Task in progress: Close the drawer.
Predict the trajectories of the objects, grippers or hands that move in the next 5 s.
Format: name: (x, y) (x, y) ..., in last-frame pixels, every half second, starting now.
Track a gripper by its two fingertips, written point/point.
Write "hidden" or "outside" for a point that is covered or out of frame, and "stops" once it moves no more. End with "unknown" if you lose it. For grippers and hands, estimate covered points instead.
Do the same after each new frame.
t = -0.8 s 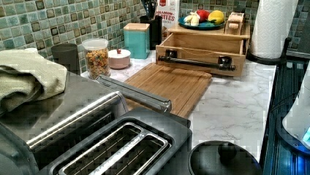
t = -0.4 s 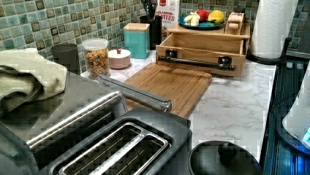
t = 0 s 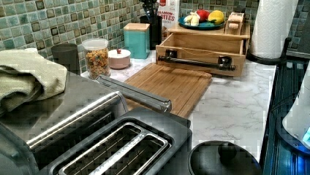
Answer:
wooden drawer with black handle: (202, 53) (202, 53) (202, 53) (202, 53) (202, 53) (202, 53) (202, 53) (202, 53) (203, 51) (205, 47) (207, 44)
black robot gripper: (151, 22)/(153, 21) (151, 33)/(154, 32) (155, 49)/(157, 48) (161, 59)/(163, 58) (167, 66)/(169, 65) (173, 68)/(176, 67) (181, 73)/(183, 72) (186, 73)/(189, 71) (189, 68)/(192, 66) (191, 63)/(194, 61) (194, 57)/(196, 56)

